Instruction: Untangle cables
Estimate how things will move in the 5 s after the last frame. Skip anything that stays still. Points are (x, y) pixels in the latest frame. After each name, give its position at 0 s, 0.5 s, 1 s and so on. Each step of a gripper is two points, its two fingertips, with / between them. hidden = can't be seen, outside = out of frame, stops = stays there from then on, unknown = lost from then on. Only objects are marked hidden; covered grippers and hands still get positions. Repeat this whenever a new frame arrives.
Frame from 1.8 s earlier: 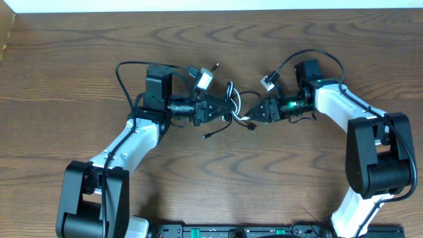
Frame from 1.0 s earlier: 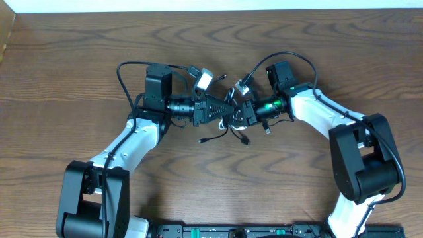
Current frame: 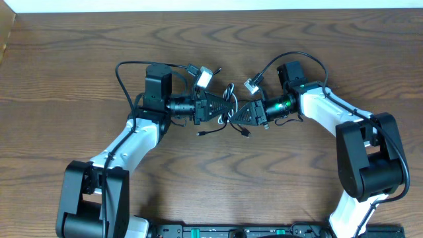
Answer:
white cable: (228, 106) (228, 102) (224, 97) (221, 93) (219, 91) (226, 96) (234, 98) (236, 100) (235, 102) (234, 105) (237, 107)
black cable bundle: (229, 109) (227, 106) (225, 101) (222, 98) (220, 96) (226, 101) (233, 103) (233, 105) (233, 106) stops
robot's left gripper: (232, 105)/(232, 106) (232, 101)/(233, 101) (231, 94)/(231, 94) (228, 88)/(229, 88) (226, 82)/(226, 82) (232, 95)/(232, 95) (234, 105)/(234, 106) stops
robot's right gripper: (232, 120)/(236, 119) (223, 125)/(227, 124) (219, 119)/(222, 118) (213, 116)/(216, 116) (212, 110)/(214, 111) (226, 113)/(226, 113) (237, 108)/(237, 108) (242, 117)/(242, 117) (238, 121)/(238, 121) (237, 113)/(237, 113) (246, 106)/(246, 107)

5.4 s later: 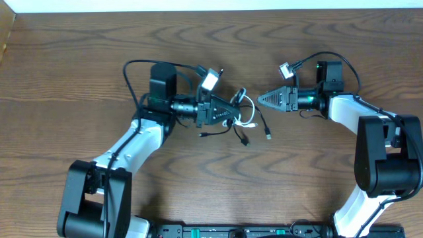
white cable: (242, 110) (246, 112) (247, 110) (247, 109) (243, 111) (241, 119) (244, 119) (245, 120) (245, 119) (243, 115) (243, 115)
black cable bundle: (239, 111) (244, 113) (249, 114) (255, 115) (255, 118) (251, 124) (251, 124) (251, 124) (251, 124) (248, 119) (248, 119)
robot's left gripper: (240, 113)/(240, 113) (246, 112)/(246, 113) (247, 107)/(247, 108) (235, 107)/(236, 107) (224, 113)/(229, 113) (205, 124)/(212, 123) (206, 113)/(208, 113) (215, 107)/(227, 111) (216, 105)/(236, 116) (226, 110)/(227, 111) (226, 110)/(227, 111)
robot's right gripper: (258, 99)/(258, 100) (236, 112)/(237, 109) (242, 107)/(242, 107) (257, 107)/(257, 107) (254, 111)/(254, 111) (241, 118)/(257, 108) (253, 109)/(270, 102) (271, 105)/(285, 102) (270, 106)/(286, 104) (270, 110)/(286, 107) (263, 108)/(272, 105)

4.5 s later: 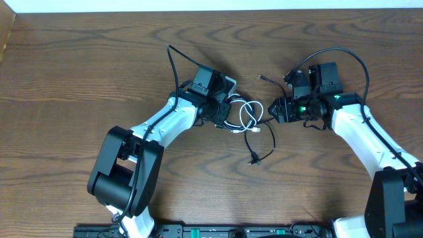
white cable: (243, 115) (243, 115) (243, 115) (243, 115) (245, 113) (250, 113) (258, 117) (255, 114) (249, 111) stops
black cable bundle: (248, 119) (248, 119) (248, 119) (248, 119) (248, 119) (251, 120) (260, 124) (261, 120) (256, 115) stops
robot's left gripper: (226, 110)/(227, 111) (226, 110)/(227, 111) (226, 110)/(227, 111) (226, 110)/(227, 111) (225, 110)/(226, 111) (231, 114)/(231, 115) (243, 117)/(243, 117) (246, 110)/(247, 111) (239, 101)/(240, 102) stops
robot's right gripper: (270, 110)/(286, 107) (263, 108)/(272, 105) (237, 117)/(245, 114) (233, 116)/(240, 114) (248, 93)/(248, 93) (269, 94)/(269, 94) (280, 90)/(280, 90) (267, 102)/(267, 102) (257, 113)/(260, 113) (265, 110)/(271, 110) (260, 109)/(264, 108)

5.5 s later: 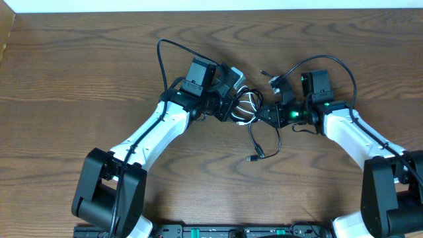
white cable: (246, 108) (246, 110) (245, 111) (245, 111) (242, 106) (245, 106) (254, 110) (250, 101) (247, 95) stops
black cable bundle: (255, 112) (255, 113) (254, 115) (253, 114) (250, 109) (252, 108) (259, 111) (255, 102) (251, 95) stops
robot's left gripper: (238, 101)/(239, 102) (238, 101)/(239, 102) (238, 102)/(239, 102) (238, 102)/(239, 102) (229, 97)/(230, 97) (238, 102)/(239, 102) (245, 108)/(246, 109) (240, 101)/(241, 102) (239, 93)/(240, 92) stops
robot's right gripper: (256, 114)/(258, 113) (255, 120)/(255, 120) (253, 132)/(253, 132) (250, 125)/(253, 122) (254, 111)/(262, 109) (257, 110)/(268, 109) (269, 111)/(282, 111) (272, 105)/(287, 105) (260, 115)/(268, 115) (250, 114)/(257, 117) (253, 114)/(256, 115)

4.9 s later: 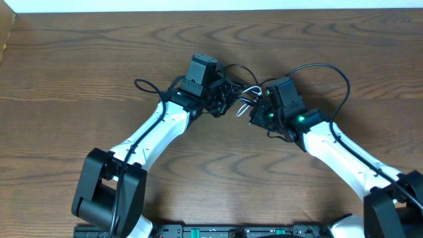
white cable: (248, 98) (247, 100) (245, 104) (245, 103) (247, 102) (250, 108) (253, 114) (255, 119) (256, 120) stops
black cable bundle: (251, 95) (251, 97) (250, 101) (247, 102) (249, 105) (254, 112) (257, 117) (260, 121) stops
robot's left gripper: (240, 93)/(241, 92) (239, 97)/(240, 97) (239, 110)/(239, 110) (241, 108)/(242, 108) (244, 103)/(244, 104) (247, 112)/(247, 112) (246, 119)/(246, 120) (248, 121)/(249, 122) (251, 122)/(251, 123) stops
robot's right gripper: (251, 113)/(257, 115) (269, 117)/(269, 117) (276, 112)/(276, 112) (269, 117)/(269, 117) (247, 119)/(247, 119) (260, 111)/(260, 111) (271, 112)/(275, 113) (279, 112)/(284, 112) (268, 119)/(271, 118) (266, 117)/(273, 115) (266, 107)/(274, 105)

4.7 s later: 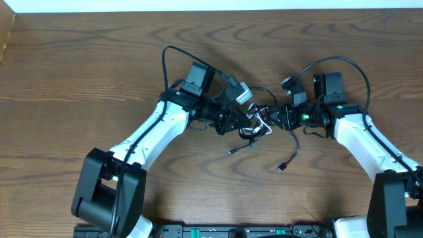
white cable: (257, 121) (259, 122) (259, 122) (258, 122) (258, 122) (258, 122) (255, 118) (254, 117) (253, 115) (253, 107) (313, 92)
black cable bundle: (261, 123) (263, 124) (262, 124) (262, 124) (262, 124) (262, 124) (259, 118) (257, 117) (256, 115) (255, 109) (319, 97)
robot's left gripper: (252, 123)/(252, 124) (253, 124)/(253, 124) (253, 124)/(253, 124) (252, 123)/(253, 124) (252, 123)/(253, 124) (252, 123)/(253, 124) (252, 123)/(252, 124) (252, 122)/(252, 123) (252, 123)/(252, 124) (248, 126)/(248, 127) (251, 136)/(251, 136)
robot's right gripper: (267, 114)/(275, 111) (271, 106)/(279, 104) (286, 110)/(299, 108) (281, 115)/(292, 106) (272, 118)/(280, 109) (268, 113)/(275, 104) (264, 109)/(273, 100) (262, 106)/(272, 97) (254, 101)/(264, 91) (259, 90)/(274, 81) (339, 88)/(360, 94)

